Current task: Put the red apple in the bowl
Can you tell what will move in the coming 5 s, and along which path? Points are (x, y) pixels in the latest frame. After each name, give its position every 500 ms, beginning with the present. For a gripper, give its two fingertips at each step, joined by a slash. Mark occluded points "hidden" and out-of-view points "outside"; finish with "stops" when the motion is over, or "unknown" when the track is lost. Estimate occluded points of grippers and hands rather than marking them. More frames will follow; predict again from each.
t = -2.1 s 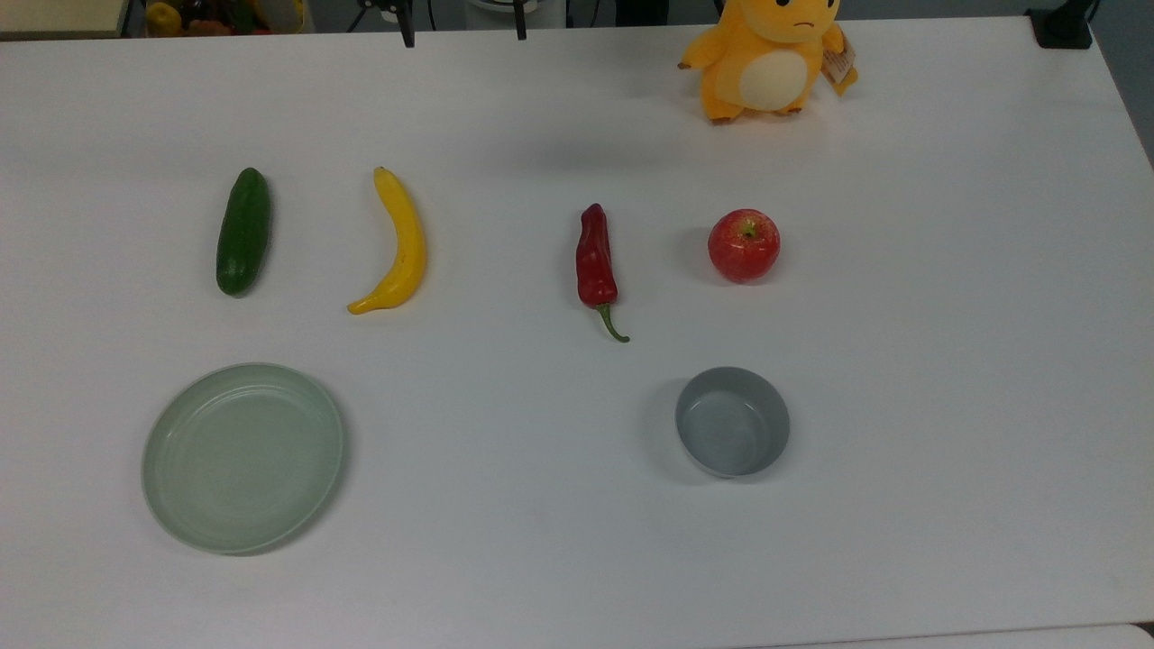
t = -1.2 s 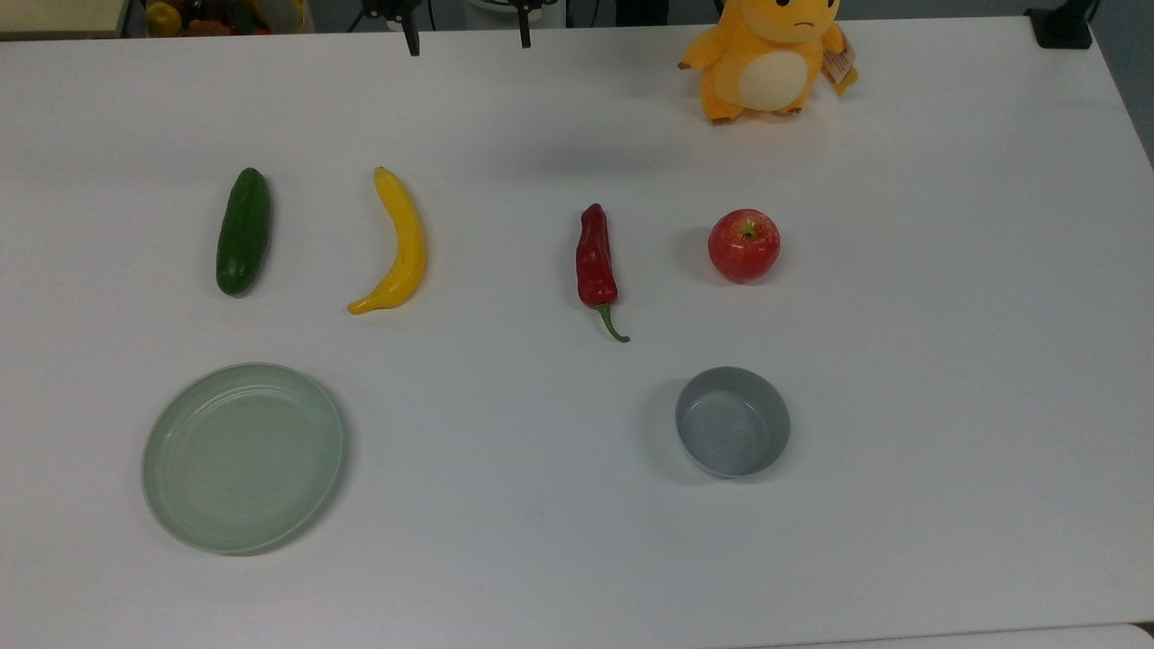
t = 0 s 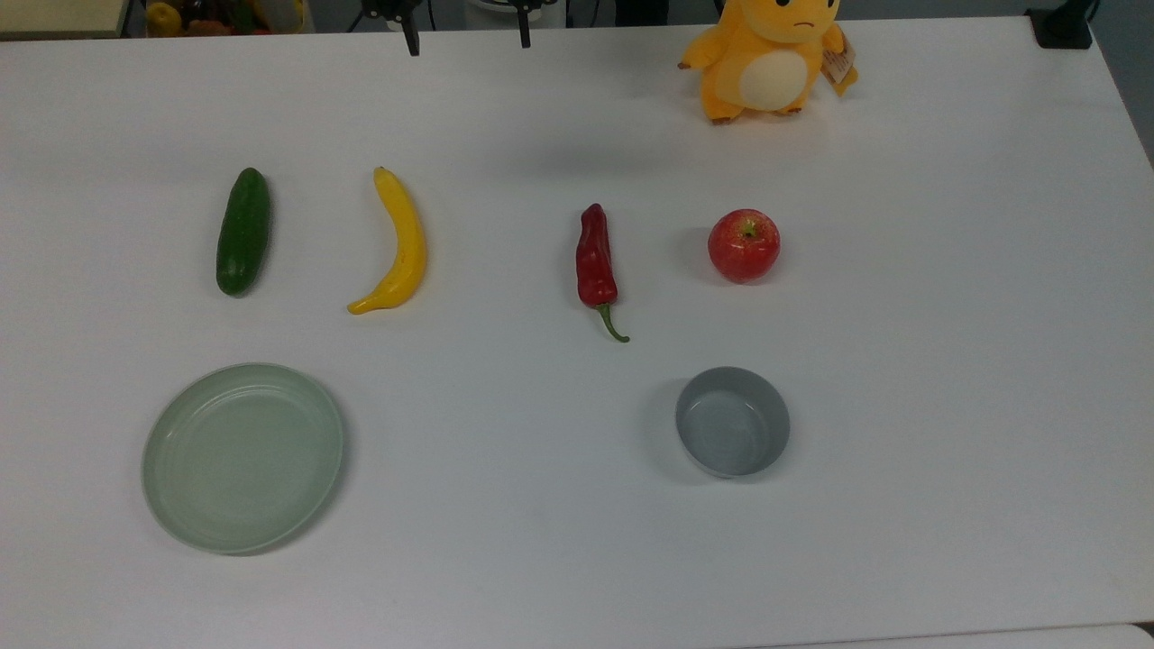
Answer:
black two-finger gripper: (415, 54)/(526, 45) (415, 54)/(526, 45) (415, 54)/(526, 45) (415, 54)/(526, 45) (414, 54)/(526, 45) (412, 54)/(524, 46) (407, 54)/(519, 47) (413, 55)/(525, 47) (516, 73)/(623, 54) (686, 100)/(785, 77) (710, 185)/(804, 167)

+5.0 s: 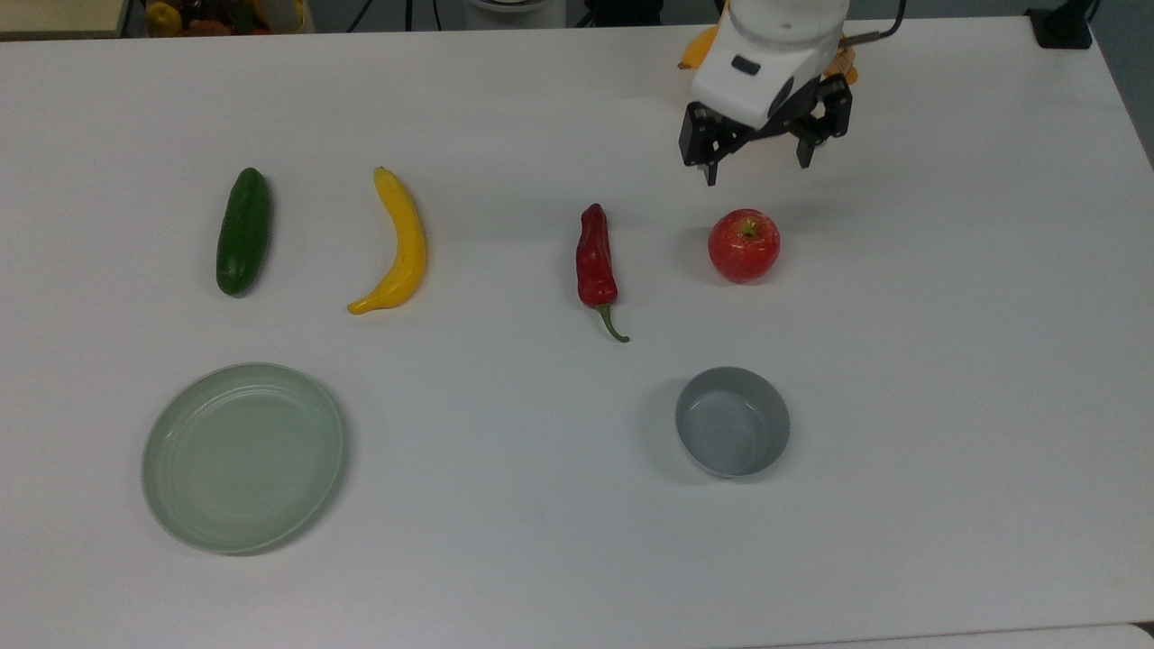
red apple: (743, 245) (743, 245) (730, 249) (734, 251) (731, 260) (725, 294) (736, 358) (751, 403) (755, 413) (748, 425) (747, 427)
black two-finger gripper: (710, 184)/(804, 166) (707, 215)/(791, 199) (694, 244)/(771, 231) (697, 251)/(767, 240) (696, 260)/(765, 246) (686, 294)/(762, 280) (695, 360)/(774, 345) (710, 404)/(789, 389) (714, 415)/(793, 400) (714, 396)/(809, 385) (615, 193)/(730, 185)

